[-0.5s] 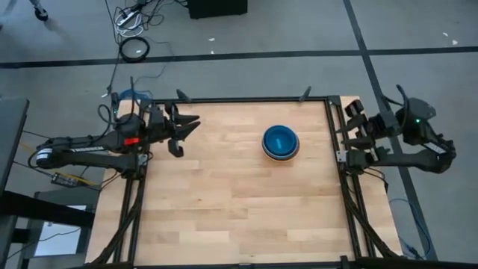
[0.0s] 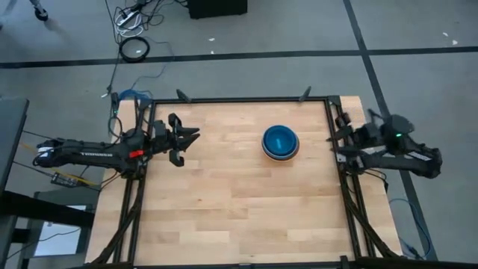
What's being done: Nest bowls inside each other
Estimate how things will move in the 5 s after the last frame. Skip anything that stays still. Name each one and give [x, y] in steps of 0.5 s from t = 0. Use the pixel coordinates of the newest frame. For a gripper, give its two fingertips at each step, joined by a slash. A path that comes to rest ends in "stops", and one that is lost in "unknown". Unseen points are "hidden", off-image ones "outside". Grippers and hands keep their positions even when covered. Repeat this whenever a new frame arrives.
robot's left gripper: [199, 129]/[199, 134] [197, 136]/[197, 140] [185, 130]/[185, 134] [175, 124]/[175, 129] [161, 123]/[161, 128] [159, 125]/[159, 130] [174, 130]/[175, 135] [178, 133]/[179, 137] [183, 136]/[184, 141] stops
robot's right gripper: [331, 148]/[328, 141] [309, 156]/[306, 150] [315, 153]/[312, 146] [328, 151]/[325, 143] [330, 149]/[327, 142] [335, 148]/[333, 141] [315, 155]/[312, 148] [303, 160]/[301, 153] [298, 159]/[297, 152] stops

